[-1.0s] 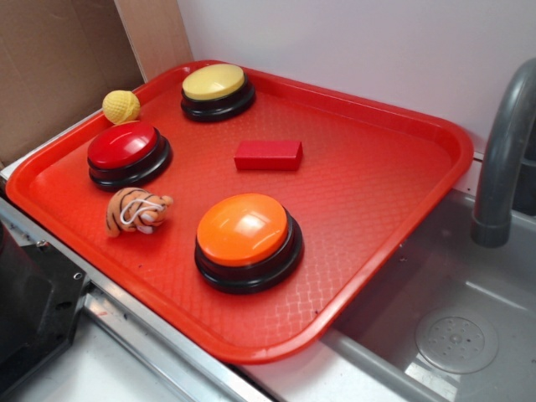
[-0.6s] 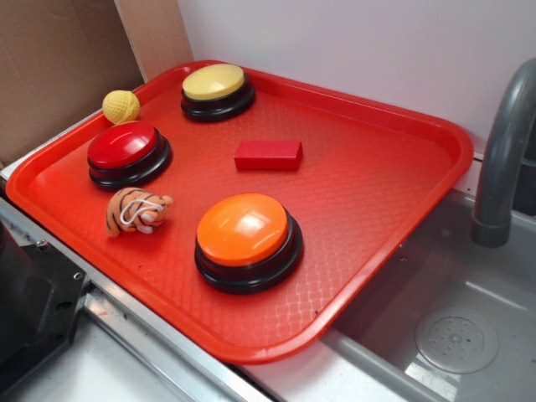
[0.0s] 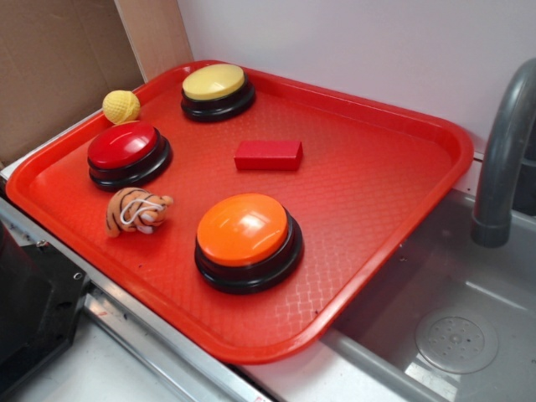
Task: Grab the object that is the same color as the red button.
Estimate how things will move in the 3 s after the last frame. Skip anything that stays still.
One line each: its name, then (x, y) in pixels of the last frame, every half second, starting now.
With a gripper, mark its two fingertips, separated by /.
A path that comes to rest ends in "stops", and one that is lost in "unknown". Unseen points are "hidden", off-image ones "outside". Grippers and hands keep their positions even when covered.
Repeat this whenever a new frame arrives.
robot's right gripper: outside (210, 9)/(227, 36) (233, 104)/(218, 134) (250, 145)/(236, 175) (256, 143)/(242, 178) (263, 153)/(250, 191) (250, 155)/(248, 179)

